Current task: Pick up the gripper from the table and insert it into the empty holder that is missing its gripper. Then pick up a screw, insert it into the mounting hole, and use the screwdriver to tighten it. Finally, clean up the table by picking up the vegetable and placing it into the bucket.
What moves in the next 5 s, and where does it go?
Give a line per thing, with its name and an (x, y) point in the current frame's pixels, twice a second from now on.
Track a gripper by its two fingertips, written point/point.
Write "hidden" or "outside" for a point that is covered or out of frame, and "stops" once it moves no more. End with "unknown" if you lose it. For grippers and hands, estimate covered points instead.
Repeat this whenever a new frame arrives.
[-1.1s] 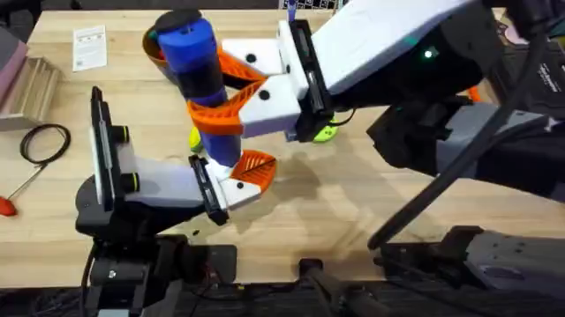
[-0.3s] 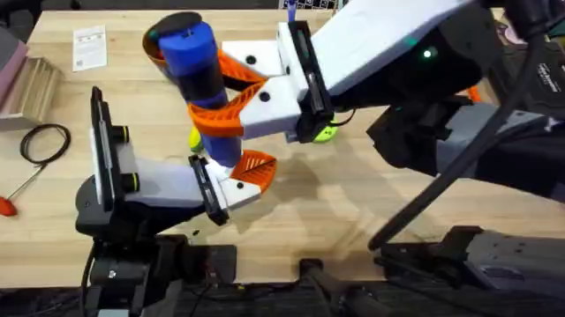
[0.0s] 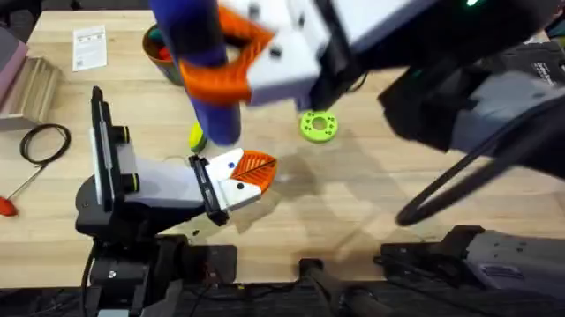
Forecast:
blue electric screwdriver: (200, 58) (208, 48) (353, 48) (386, 92) (391, 99) stops
robot's left gripper: (277, 163)/(277, 163) (277, 163)/(277, 163) (277, 163)/(277, 163) (277, 163)/(277, 163) (277, 163)/(277, 163) (271, 150)/(285, 177) (265, 141)/(289, 183) (228, 137)/(266, 162) (176, 109)/(228, 121) (152, 114)/(202, 115) (171, 120)/(212, 118)
robot's right gripper: (170, 49)/(170, 49) (170, 9)/(170, 9) (341, 40)/(341, 40) (376, 89)/(376, 89) (375, 105)/(377, 84) (369, 66)/(387, 21) (351, 34)/(391, 17) (394, 14)/(444, 11) (375, 74)/(415, 76) (366, 107)/(403, 110) (371, 104)/(408, 109)

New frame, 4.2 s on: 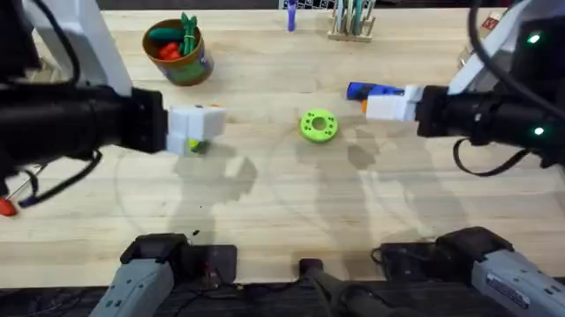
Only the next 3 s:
yellow and green toy corn: (200, 135) (198, 135) (197, 135) (196, 136) (182, 98) (168, 60) (157, 30)
robot's left gripper: (163, 101)/(216, 109) (159, 116)/(204, 114) (178, 126)/(217, 124) (201, 131)/(201, 131) (186, 78)/(186, 78) (164, 7)/(164, 7) (149, 15)/(170, 14)

